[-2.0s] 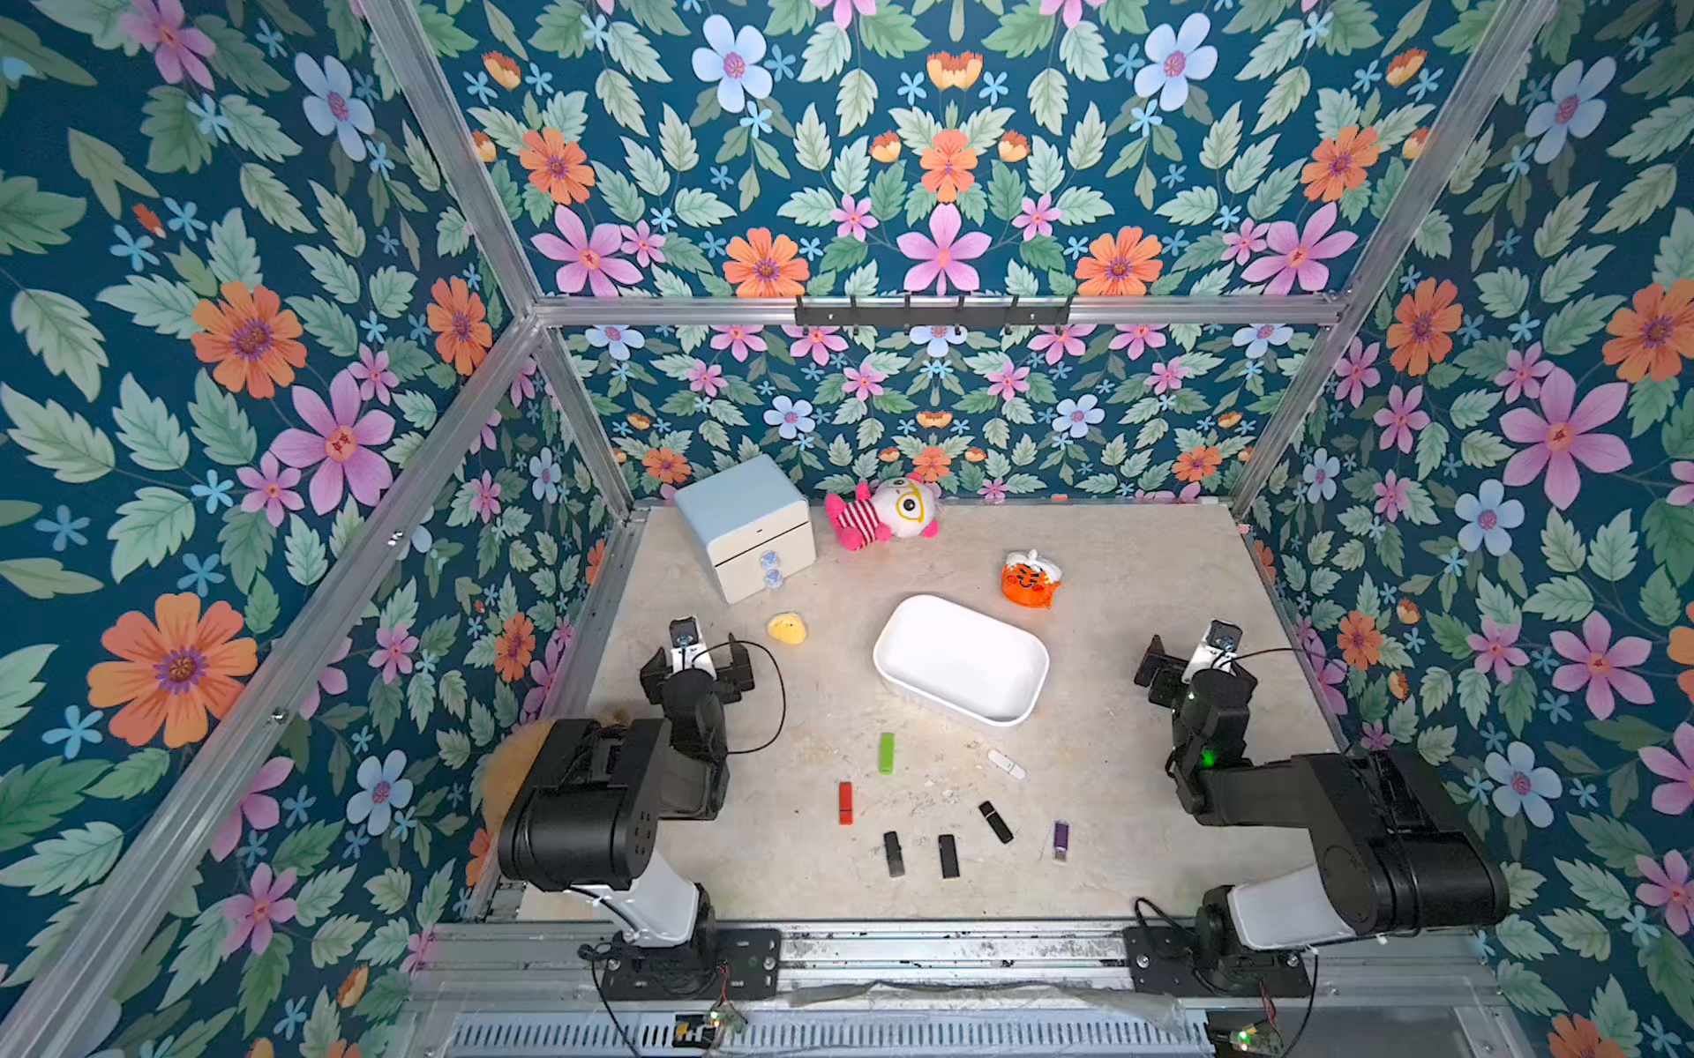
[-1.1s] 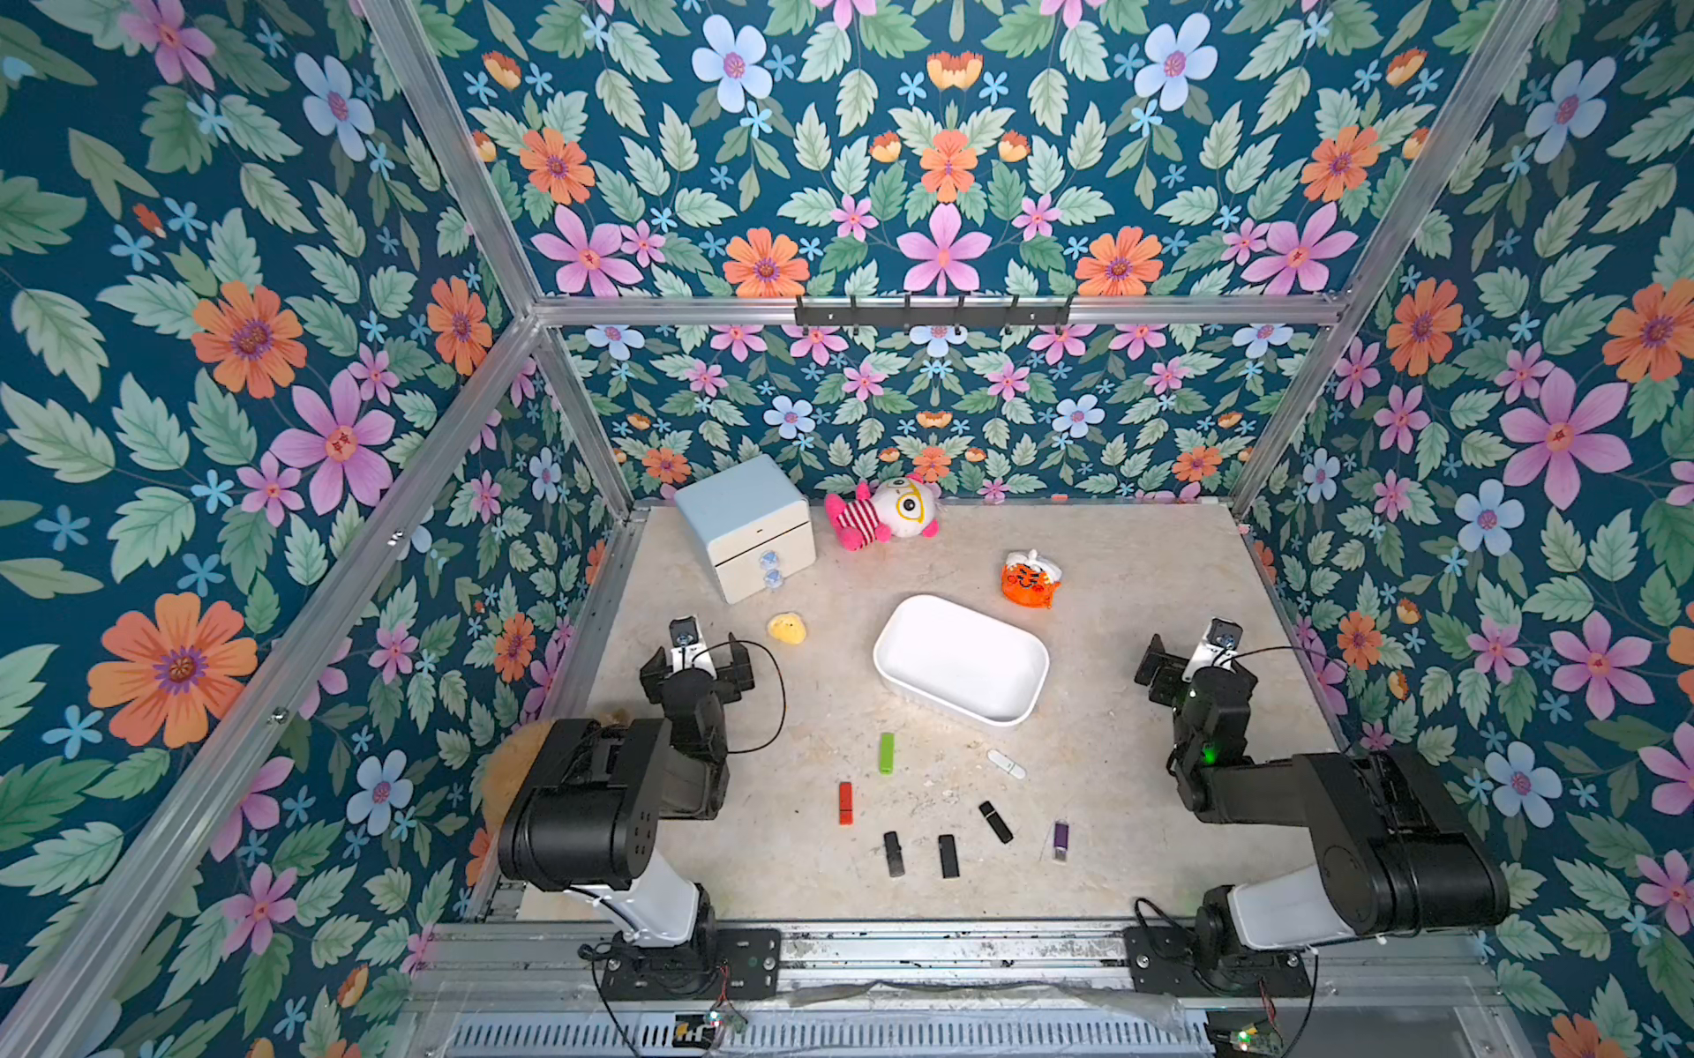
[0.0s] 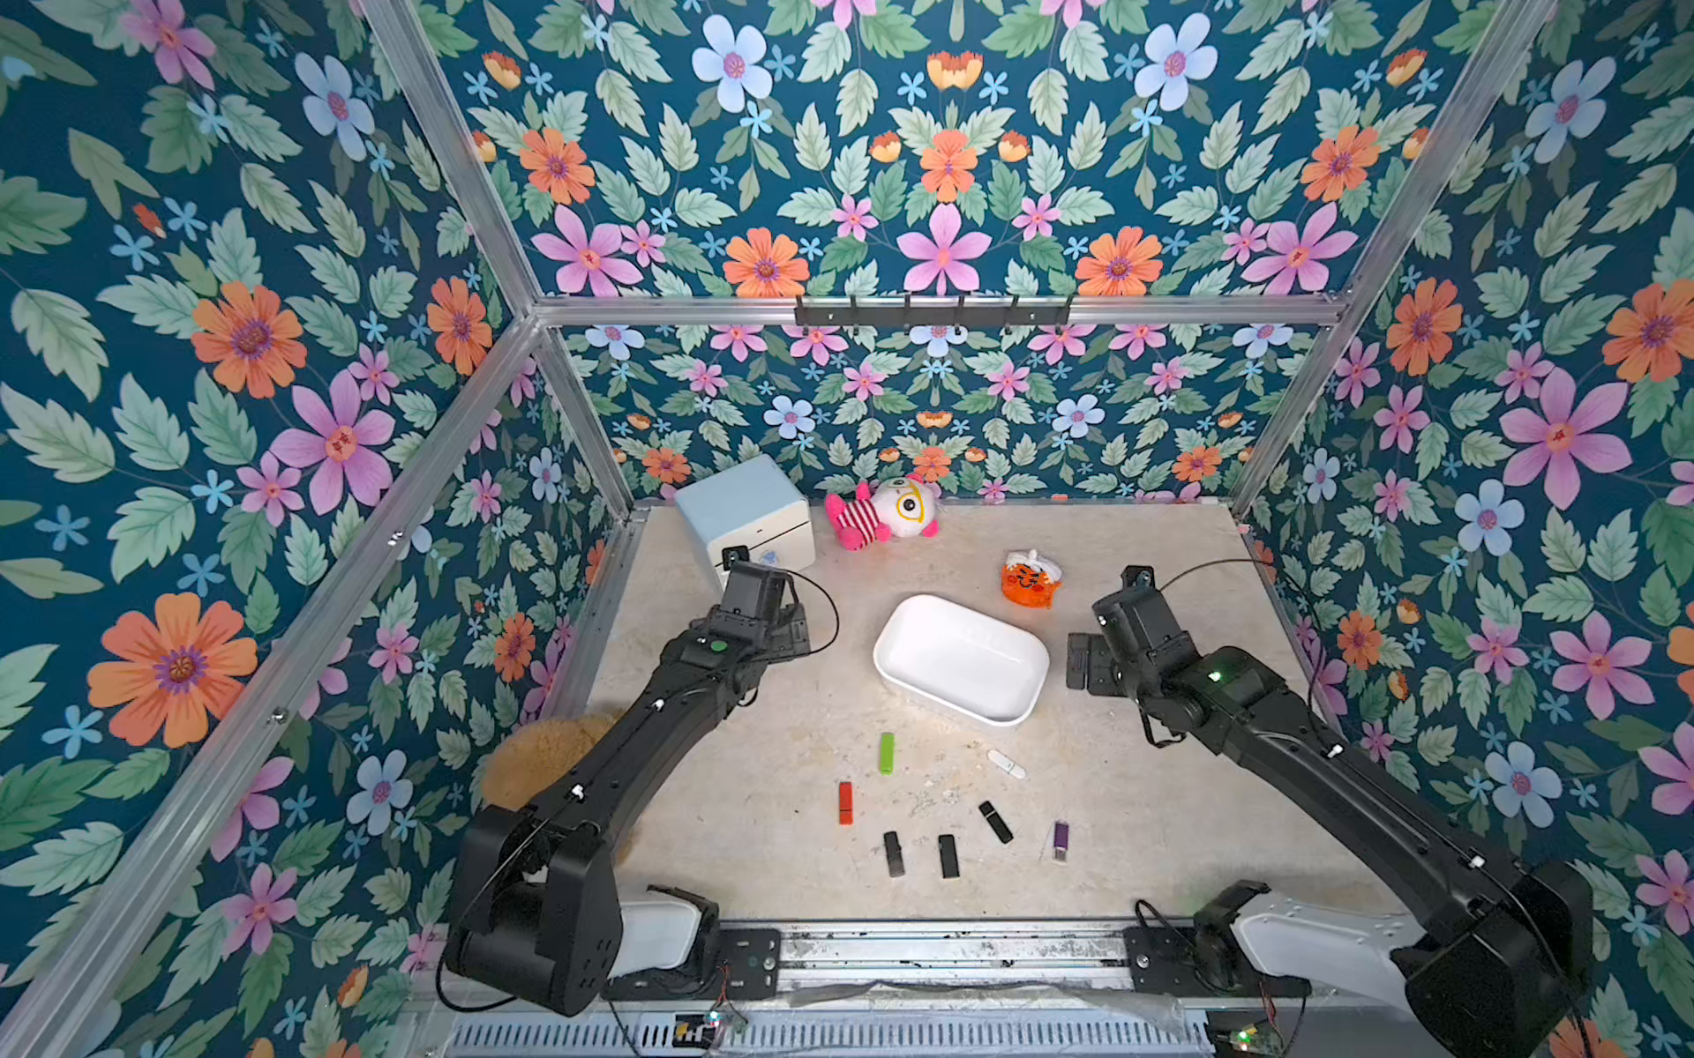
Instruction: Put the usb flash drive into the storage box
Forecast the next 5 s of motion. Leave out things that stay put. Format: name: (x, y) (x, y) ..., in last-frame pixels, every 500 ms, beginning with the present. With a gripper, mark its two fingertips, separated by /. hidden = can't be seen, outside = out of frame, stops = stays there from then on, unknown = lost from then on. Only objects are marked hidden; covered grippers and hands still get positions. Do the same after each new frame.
purple usb flash drive: (1061, 841) (1061, 841) (1061, 841) (1061, 841) (1061, 841) (1061, 841) (1061, 841) (1061, 841) (1061, 841) (1063, 788) (1049, 696)
left gripper: (749, 630)/(778, 630) (776, 704)/(807, 704) (798, 742)/(830, 742) (803, 760)/(834, 760) (806, 776)/(838, 776) (814, 795)/(846, 795) (824, 804)/(855, 804) (829, 804)/(854, 804) (829, 804)/(848, 804) (826, 796)/(845, 796) (822, 781)/(840, 781)
right gripper: (1104, 664)/(1135, 667) (1088, 777)/(1120, 780) (1067, 812)/(1098, 815) (1055, 834)/(1083, 837) (1052, 840)/(1074, 840) (1051, 841)/(1069, 841) (1051, 841)/(1069, 841) (1051, 841)/(1069, 841) (1051, 841)/(1069, 841) (1054, 787)/(1072, 787) (1041, 693)/(1059, 693)

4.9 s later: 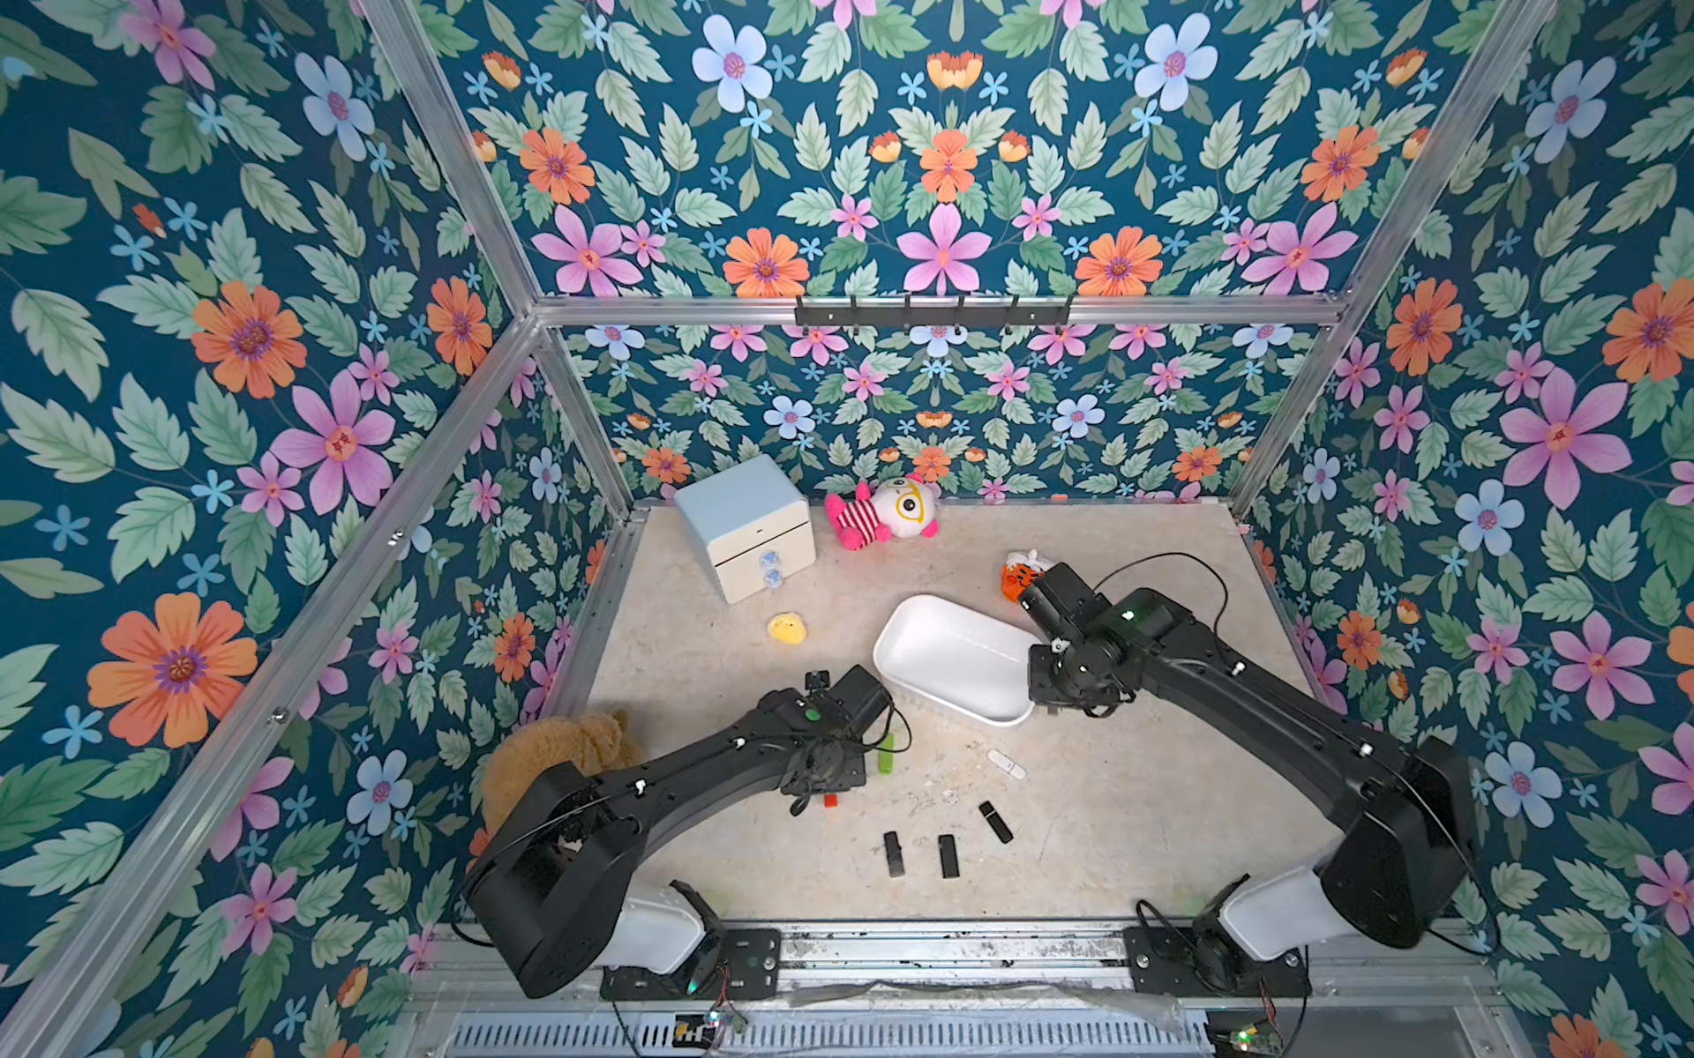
purple usb flash drive: (1053, 698) (1020, 681) stops
red usb flash drive: (831, 786) (822, 774) (817, 763) (825, 739) (843, 693) (877, 646) (902, 640) (912, 658) stops
left gripper: (823, 783)/(842, 783) (814, 772)/(832, 772) (809, 760)/(827, 760) (817, 736)/(836, 736) (835, 690)/(853, 690) (869, 641)/(887, 643) (894, 634)/(913, 637) (904, 652)/(920, 657) (903, 656)/(925, 661) (903, 633)/(926, 638) (873, 654)/(897, 657)
right gripper: (1046, 696)/(1064, 696) (1010, 677)/(1028, 677) (996, 673)/(1014, 673) (1000, 670)/(1019, 670) (1006, 643)/(1028, 643) (1063, 671)/(1088, 673) (1105, 726)/(1132, 728) (1109, 750)/(1135, 753) (1094, 758)/(1121, 761) (1071, 770)/(1098, 770) (1030, 797)/(1057, 793)

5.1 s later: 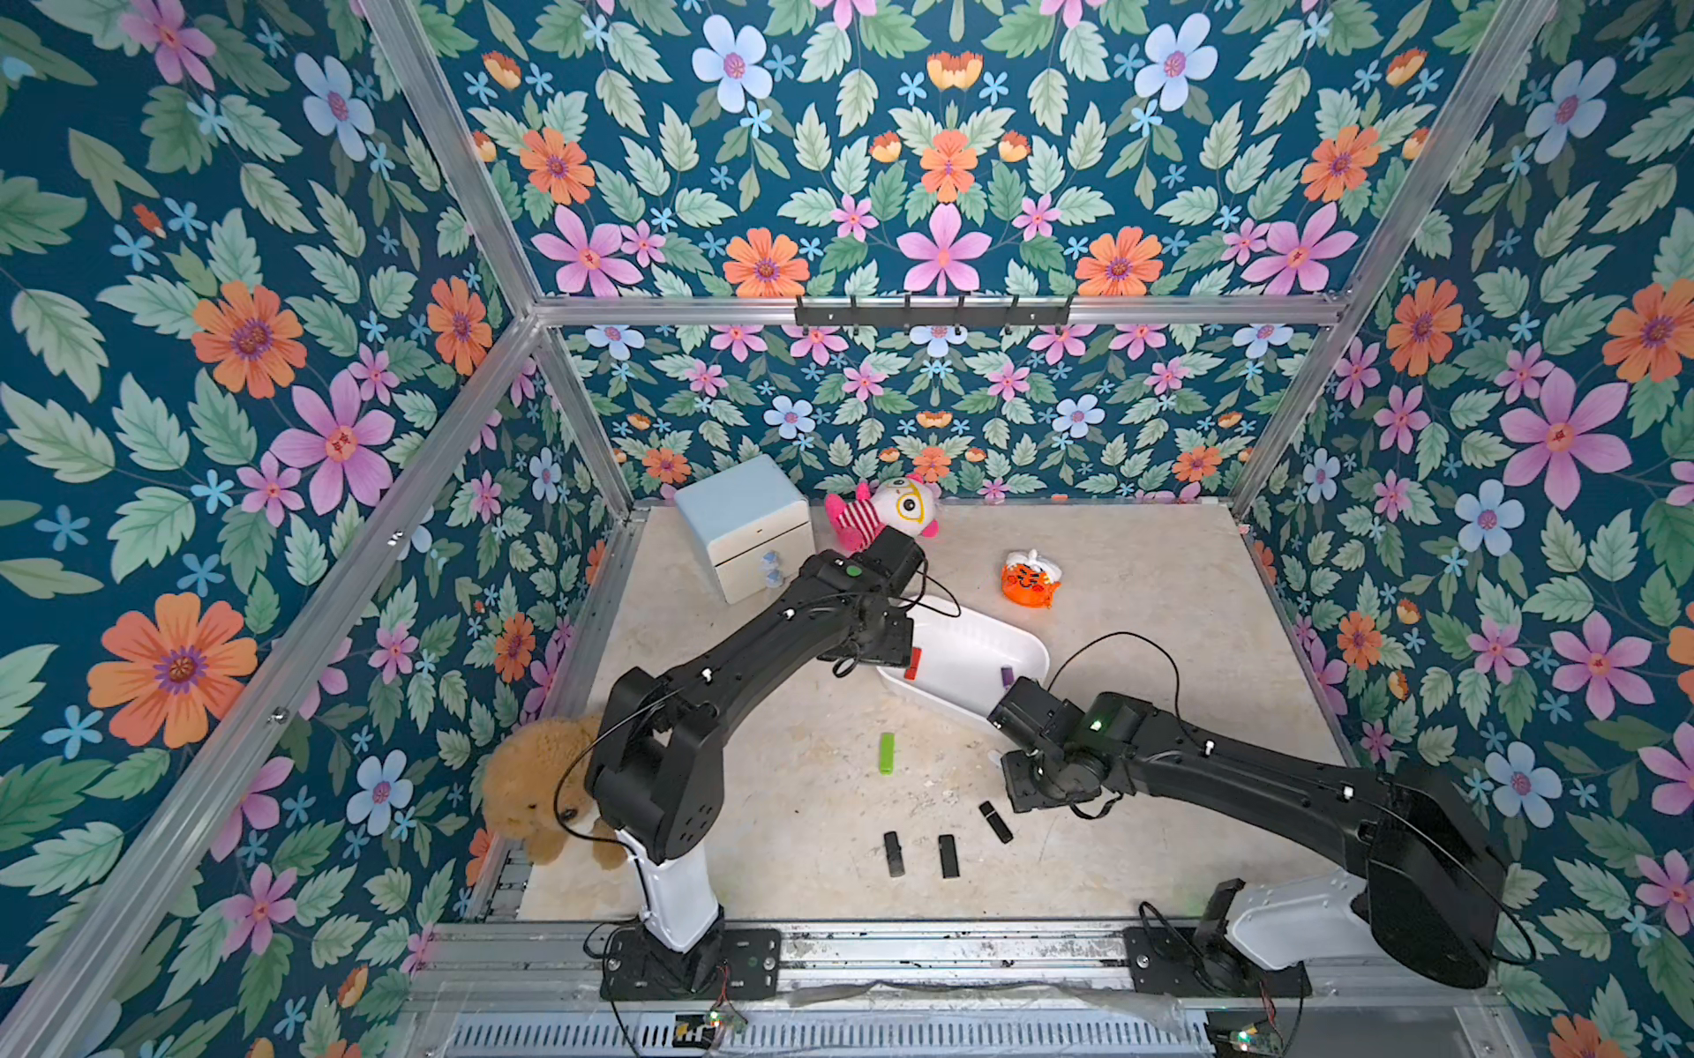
black usb flash drive: (995, 820) (995, 820) (997, 822) (998, 823) (1003, 822) (1027, 803) (1055, 785) (1061, 756) (1019, 696) (985, 664) (985, 668)
dark grey usb flash drive: (892, 852) (892, 852) (892, 852) (892, 852) (892, 852) (892, 852) (892, 854) (887, 854) (887, 854) (889, 801) (845, 778)
left gripper: (868, 659)/(892, 661) (834, 727)/(860, 727) (832, 769)/(858, 769) (839, 801)/(866, 801) (856, 834)/(882, 834) (879, 850)/(905, 850) (881, 855)/(903, 855) (879, 854)/(897, 857) (879, 854)/(897, 857) (881, 801)/(900, 804) (837, 778)/(856, 781)
right gripper: (1024, 801)/(1051, 796) (990, 812)/(1016, 804) (988, 821)/(1010, 813) (987, 823)/(1006, 816) (992, 822)/(1011, 816) (1017, 803)/(1035, 798) (1045, 785)/(1063, 782) (1051, 756)/(1069, 754) (1011, 696)/(1030, 693) (977, 664)/(993, 661) (977, 666)/(993, 663)

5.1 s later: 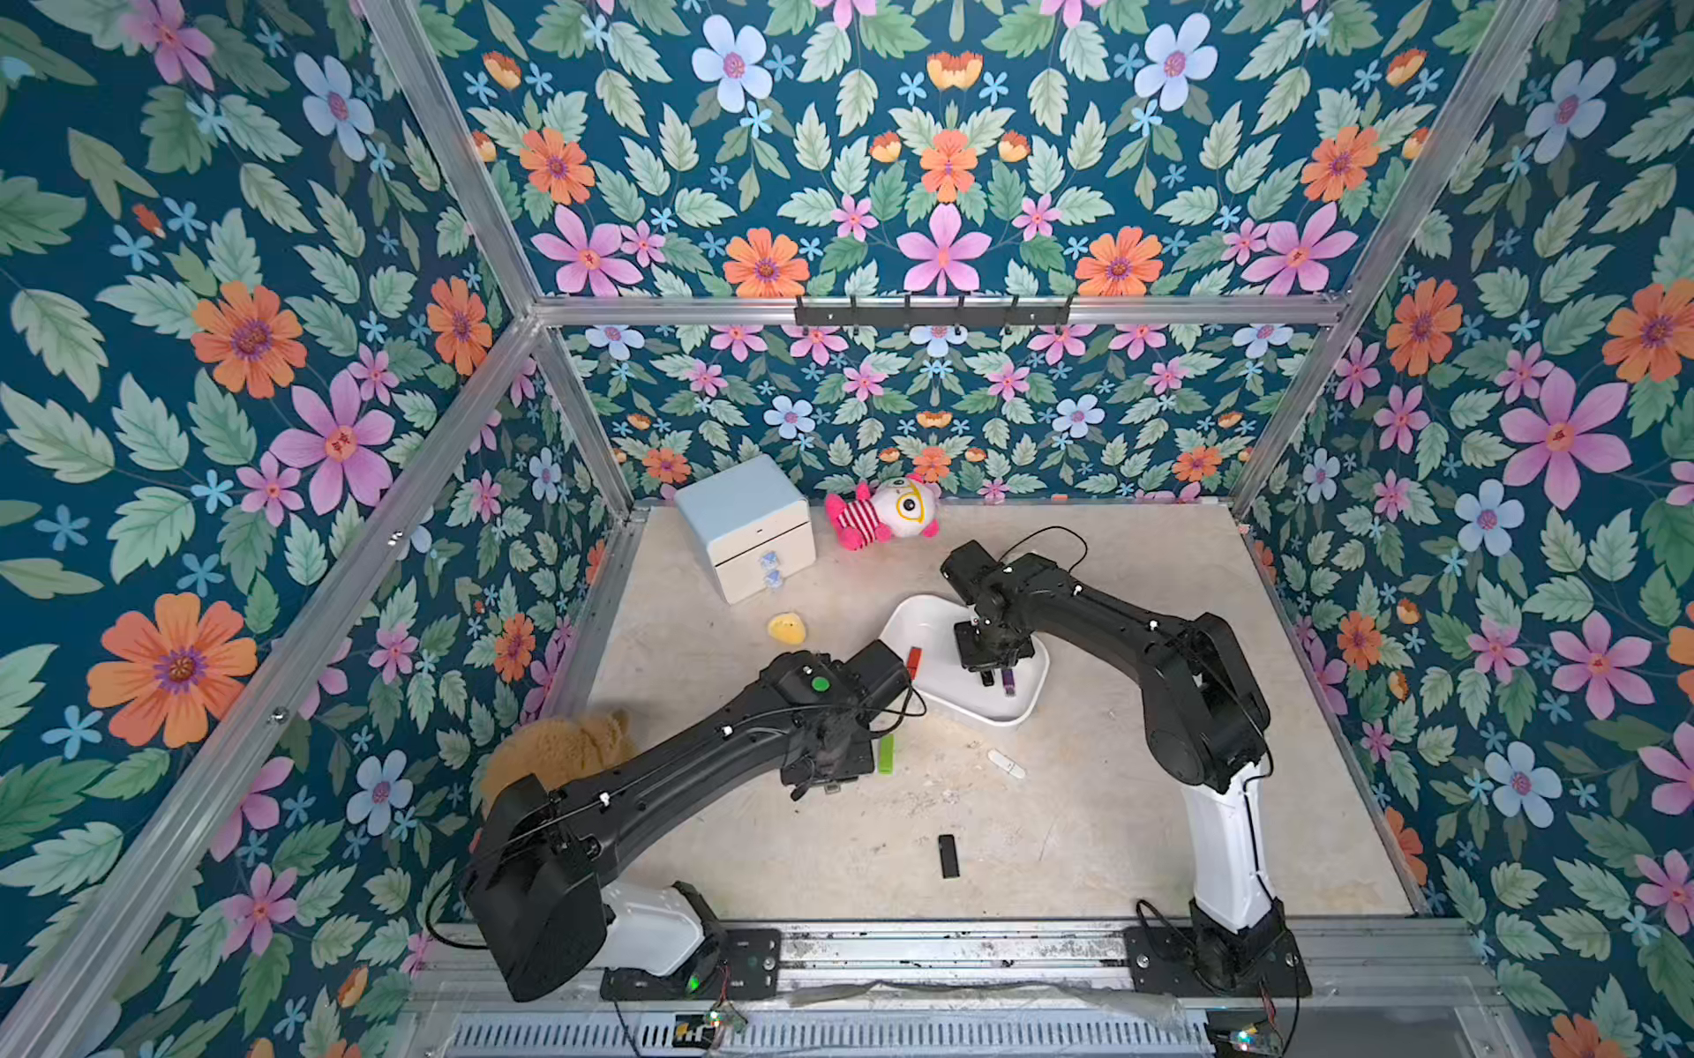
dark grey usb flash drive: (834, 772) (832, 773) (836, 750) (856, 694) (890, 645) (918, 630) (927, 642) stops
left gripper: (826, 772)/(844, 775) (824, 773)/(843, 775) (828, 749)/(847, 751) (849, 691)/(867, 694) (882, 643)/(901, 645) (911, 630)/(929, 632) (920, 640)/(937, 642) (923, 648)/(941, 651) (918, 647)/(944, 652) (901, 643)/(926, 648) (872, 660)/(896, 663)
right gripper: (977, 667)/(993, 664) (978, 673)/(996, 669) (977, 671)/(999, 665) (1003, 667)/(1028, 662) (1053, 687)/(1079, 686) (1091, 738)/(1117, 741) (1095, 755)/(1122, 758) (1090, 762)/(1117, 764) (1072, 774)/(1098, 772) (1034, 782)/(1057, 772) (1002, 785)/(1023, 769)

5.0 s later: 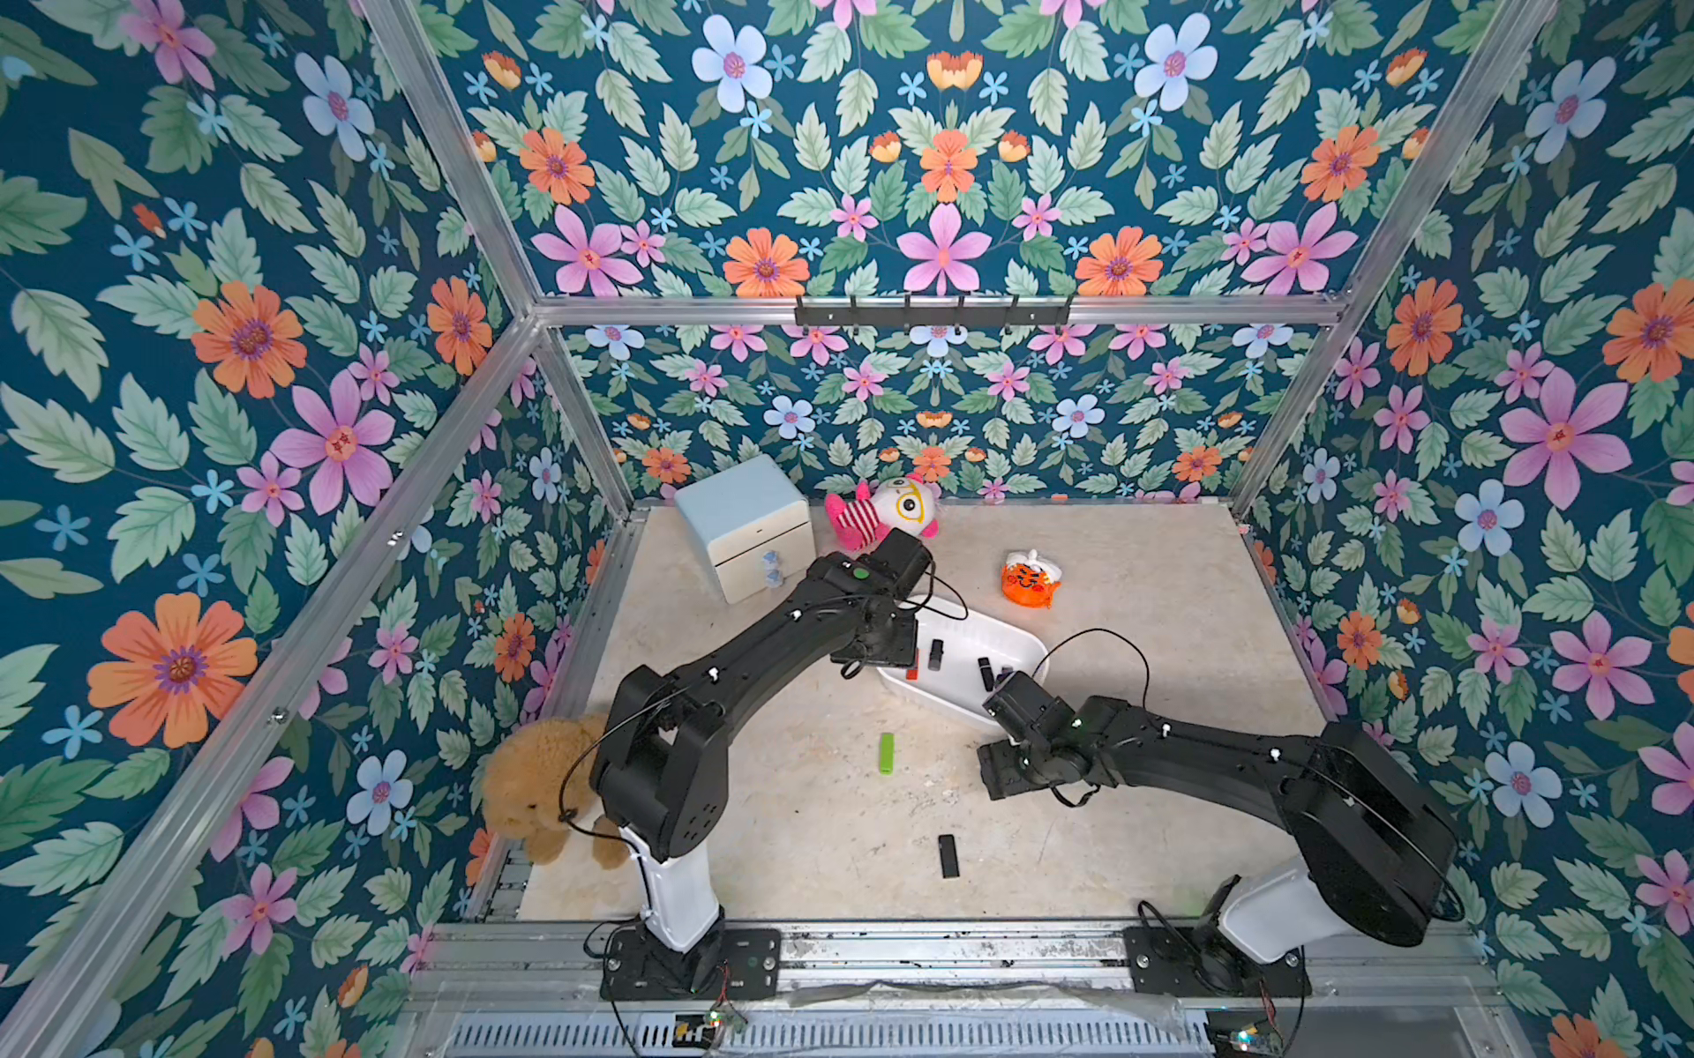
left gripper: (873, 659)/(897, 661) (855, 682)/(881, 685) (841, 726)/(868, 729) (857, 747)/(884, 750) (864, 752)/(890, 754) (868, 754)/(895, 756) (875, 756)/(899, 759) (871, 754)/(893, 757) (868, 751)/(887, 754) (865, 756)/(884, 759) (858, 733)/(876, 735)
right gripper: (1003, 786)/(1024, 770) (987, 778)/(1006, 759) (990, 773)/(1008, 755) (999, 774)/(1013, 757) (1000, 772)/(1011, 759) (1000, 772)/(1011, 759) (1000, 772)/(1011, 759) (1002, 776)/(1012, 762) (1003, 780)/(1014, 767) (1022, 775)/(1032, 762) (1024, 701)/(1035, 688)

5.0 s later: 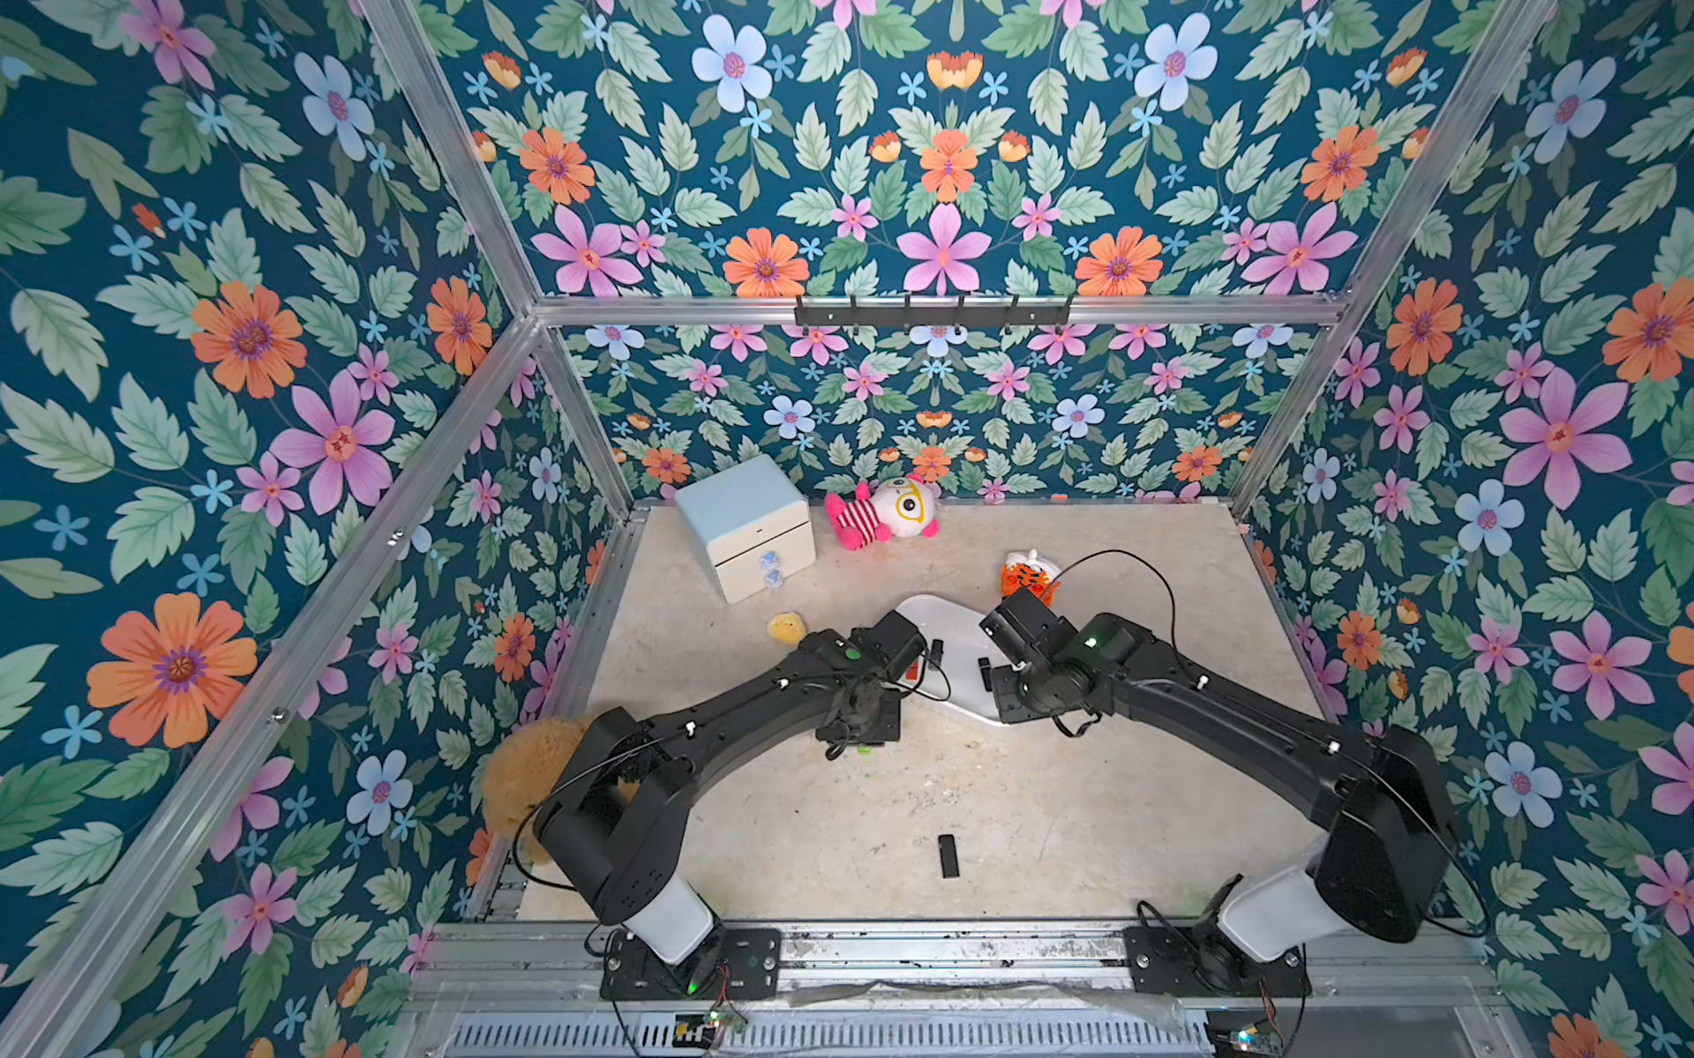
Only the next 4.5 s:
green usb flash drive: (865, 735) (840, 714) (832, 716) (832, 715) (835, 711) (839, 700) (871, 654) (917, 626) (931, 648) (945, 671)
left gripper: (858, 733)/(876, 735) (832, 712)/(850, 714) (824, 713)/(843, 716) (825, 713)/(843, 715) (827, 708)/(845, 711) (831, 698)/(849, 700) (863, 651)/(882, 654) (909, 623)/(927, 626) (923, 646)/(941, 649) (937, 668)/(955, 673)
right gripper: (1024, 701)/(1035, 688) (980, 678)/(991, 664) (976, 667)/(986, 654) (977, 658)/(986, 644) (978, 650)/(987, 633) (983, 643)/(996, 622) (1038, 655)/(1055, 637) (1088, 712)/(1109, 699) (1094, 720)/(1115, 707) (1099, 727)/(1120, 716)

